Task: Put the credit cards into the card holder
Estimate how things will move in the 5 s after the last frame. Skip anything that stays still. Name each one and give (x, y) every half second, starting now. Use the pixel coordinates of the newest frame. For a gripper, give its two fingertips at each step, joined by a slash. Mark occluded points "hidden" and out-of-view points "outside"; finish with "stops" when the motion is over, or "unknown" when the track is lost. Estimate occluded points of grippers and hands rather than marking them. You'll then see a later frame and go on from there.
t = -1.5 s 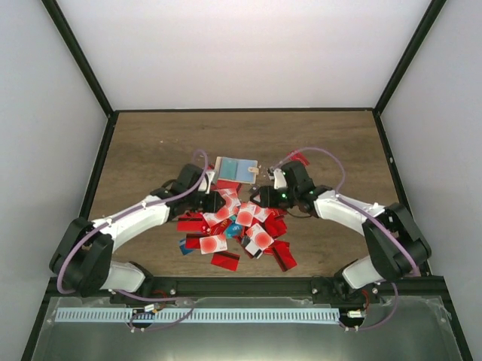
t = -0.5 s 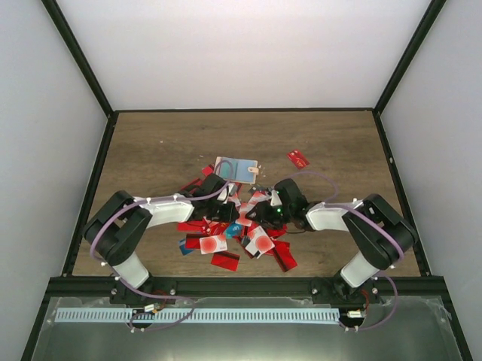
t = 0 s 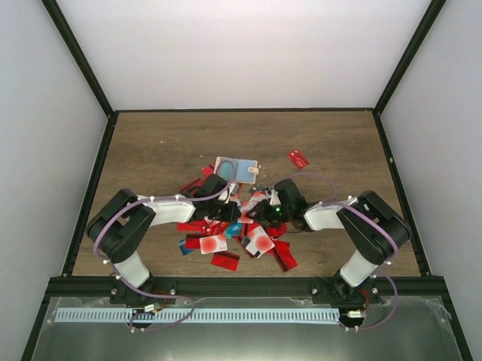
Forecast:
light blue card holder: (236, 170) (236, 170) (235, 170) (234, 170) (233, 169) (232, 168) (232, 168) (232, 169) (233, 169) (242, 173) (252, 176)
white card with red circle: (247, 212) (245, 194) (243, 176) (243, 172) (243, 170) (243, 168) (240, 166) (240, 165) (243, 165) (251, 169) (259, 169)
robot's left gripper: (239, 215)/(240, 215) (229, 207)/(249, 205) (218, 149)/(239, 140) (211, 144)/(231, 129) (211, 143)/(230, 126) (202, 138)/(219, 117) (200, 145)/(221, 132) (209, 160)/(224, 157) (213, 161)/(226, 160) (225, 167)/(233, 166) (230, 171)/(238, 171)
robot's right gripper: (246, 215)/(251, 218) (250, 216)/(250, 216) (245, 183)/(245, 183) (244, 178)/(244, 178) (244, 174)/(244, 174) (245, 172)/(245, 172) (241, 168)/(241, 168) (242, 168)/(242, 168) (246, 169)/(246, 169) (257, 175)/(257, 175) (261, 173)/(261, 173)

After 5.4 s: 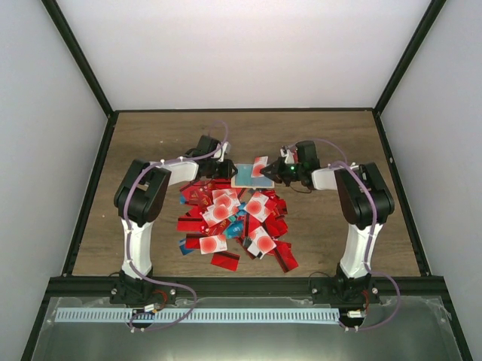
white card with red circle: (259, 167) (260, 170) (258, 170) (254, 172) (252, 174) (249, 174) (245, 175) stops
robot's right gripper: (262, 171)/(262, 171) (262, 174)/(262, 174) (260, 175)/(260, 175) (256, 177)/(256, 177) (255, 180)/(255, 180) (252, 179)/(252, 179) (248, 180)/(248, 180) (248, 178)/(252, 181) (248, 173)/(254, 176) (245, 174)/(252, 176) (243, 174)/(251, 176)

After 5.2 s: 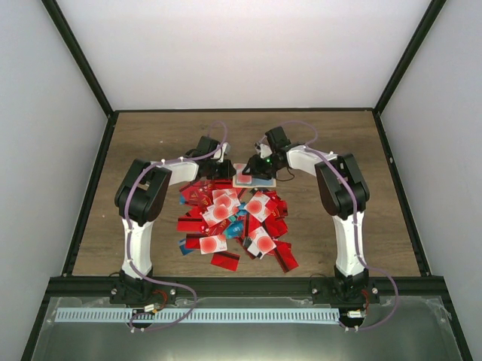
white card with red circle: (262, 240) (262, 240) (262, 240) (262, 240) (262, 240) (262, 240) (261, 240) (258, 239) (252, 238) stops
robot's left gripper: (233, 173)/(235, 173) (232, 173)/(235, 172) (227, 174)/(234, 174) (219, 181)/(227, 180) (213, 190)/(222, 190) (212, 193)/(222, 193) (211, 194)/(221, 194) (210, 197)/(220, 197) (212, 195)/(221, 195) (225, 223)/(233, 223) (235, 243)/(243, 242)
robot's right gripper: (242, 174)/(250, 176) (241, 175)/(249, 177) (240, 175)/(250, 176) (246, 184)/(256, 185) (252, 214)/(265, 211) (253, 247)/(272, 239) (259, 250)/(276, 243) (259, 249)/(271, 244) (254, 245)/(259, 243) (254, 232)/(264, 231) (255, 240)/(263, 240)

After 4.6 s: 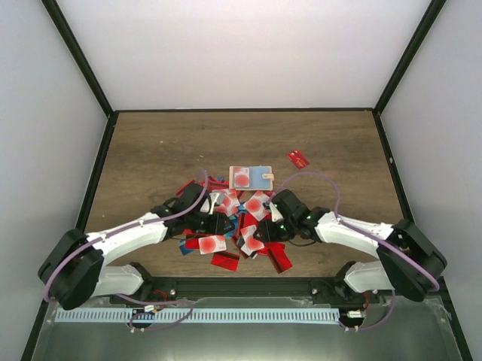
white card with red circle: (252, 238) (251, 238) (249, 237) (246, 237) (243, 236) (239, 230) (240, 205) (243, 177) (245, 173) (244, 173) (241, 172)
robot's left gripper: (226, 227)/(235, 228) (237, 244)/(245, 242) (238, 242)/(245, 240) (239, 240)/(245, 238) (237, 238)/(240, 237) (237, 233)/(237, 233) (240, 195)/(240, 195) (244, 176)/(244, 175) stops
robot's right gripper: (254, 236)/(264, 235) (255, 240)/(262, 240) (252, 240)/(257, 240) (249, 242)/(254, 242) (246, 242)/(250, 242) (246, 237)/(251, 237) (261, 187)/(270, 189) (266, 176)/(274, 179) (264, 177)/(273, 179) stops

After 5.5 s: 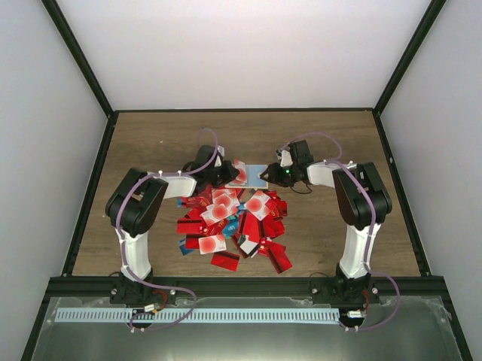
white card with red circle: (238, 176) (238, 176) (237, 175) (236, 175) (236, 174) hidden hidden (230, 175) hidden hidden (228, 178)
white card with red circle: (239, 171) (241, 172) (243, 173) (248, 174) (252, 172) (254, 173) (250, 173) (248, 173) stops
robot's left gripper: (238, 172)/(238, 172) (241, 172)/(241, 172) (242, 174)/(242, 174) (247, 174)/(247, 174) (250, 174)/(250, 173) (248, 175)/(253, 173) (243, 175)/(253, 171) (243, 174)/(254, 170) (245, 174)/(254, 172) (240, 181)/(256, 178) (229, 175)/(249, 172)
robot's right gripper: (261, 177)/(268, 179) (260, 177)/(267, 179) (260, 177)/(266, 179) (259, 176)/(266, 179) (259, 176)/(266, 178) (259, 177)/(266, 179) (259, 169)/(266, 171) (258, 165)/(265, 168) (255, 170)/(261, 172) stops

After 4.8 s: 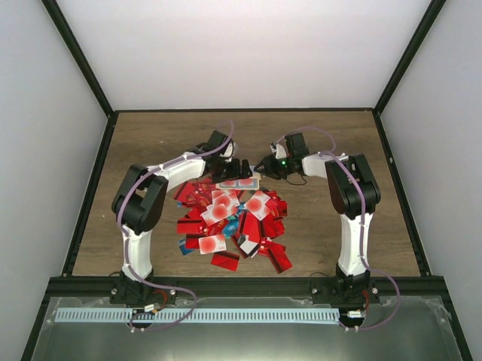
robot's left gripper: (229, 177)/(251, 174) (234, 173)/(251, 170) (236, 170)/(252, 168) (240, 170)/(254, 168) (240, 171)/(255, 168) (237, 166)/(254, 165) (232, 173)/(237, 173) (233, 175)/(237, 175) (234, 176)/(238, 176) (239, 175)/(239, 175) (240, 176)/(241, 176)
robot's right gripper: (255, 169)/(260, 172) (255, 169)/(260, 172) (254, 169)/(259, 172) (255, 169)/(260, 171) (256, 170)/(260, 172) (254, 162)/(260, 163) (238, 178)/(245, 178) (240, 182)/(247, 183) (247, 178)/(255, 178) (250, 175)/(258, 176) (246, 173)/(254, 174)

